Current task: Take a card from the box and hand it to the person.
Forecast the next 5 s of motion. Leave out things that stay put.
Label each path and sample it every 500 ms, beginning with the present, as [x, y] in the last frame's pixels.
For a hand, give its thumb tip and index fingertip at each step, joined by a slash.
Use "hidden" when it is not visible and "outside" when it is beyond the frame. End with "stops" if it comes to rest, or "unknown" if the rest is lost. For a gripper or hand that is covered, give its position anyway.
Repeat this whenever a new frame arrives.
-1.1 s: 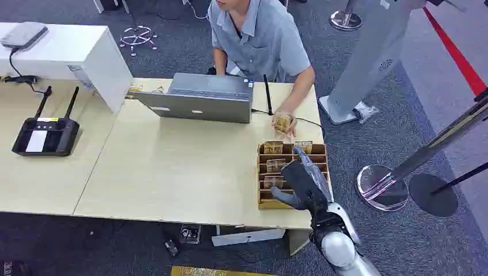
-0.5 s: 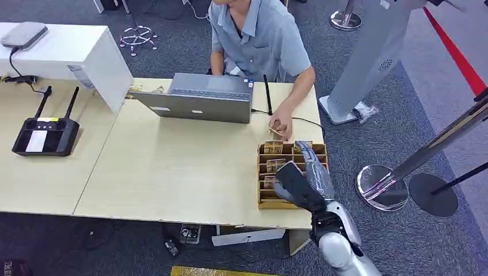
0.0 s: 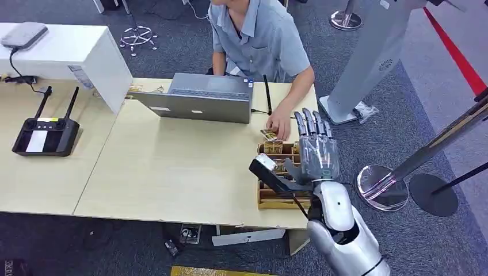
right robot hand: [287, 161]/[297, 113] [291, 156]/[296, 116] [296, 151]/[295, 119] [296, 152]/[294, 123] [298, 153]/[297, 129] [300, 154]/[299, 132] stops

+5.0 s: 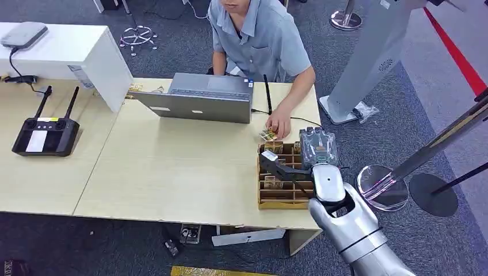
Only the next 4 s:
gold printed card: [303, 147] [305, 147] [306, 147] [312, 131] [316, 120] hidden [289, 112] [273, 122] [270, 132]
gold printed card: [268, 135] [268, 135] [268, 135] [272, 132] [289, 113] [305, 96] [287, 111] [273, 122] [270, 132]
human hand on the left: [267, 128] [267, 128] [267, 128] [269, 126] [282, 113] [296, 104] [280, 114] [269, 119] [270, 125]
right robot hand: [303, 154]/[302, 133] [304, 153]/[303, 136] [305, 151]/[304, 140] [312, 138]/[310, 127] [317, 120]/[316, 107] [311, 112]/[310, 96] [299, 127]/[300, 100] [295, 149]/[300, 103] [295, 156]/[302, 113]

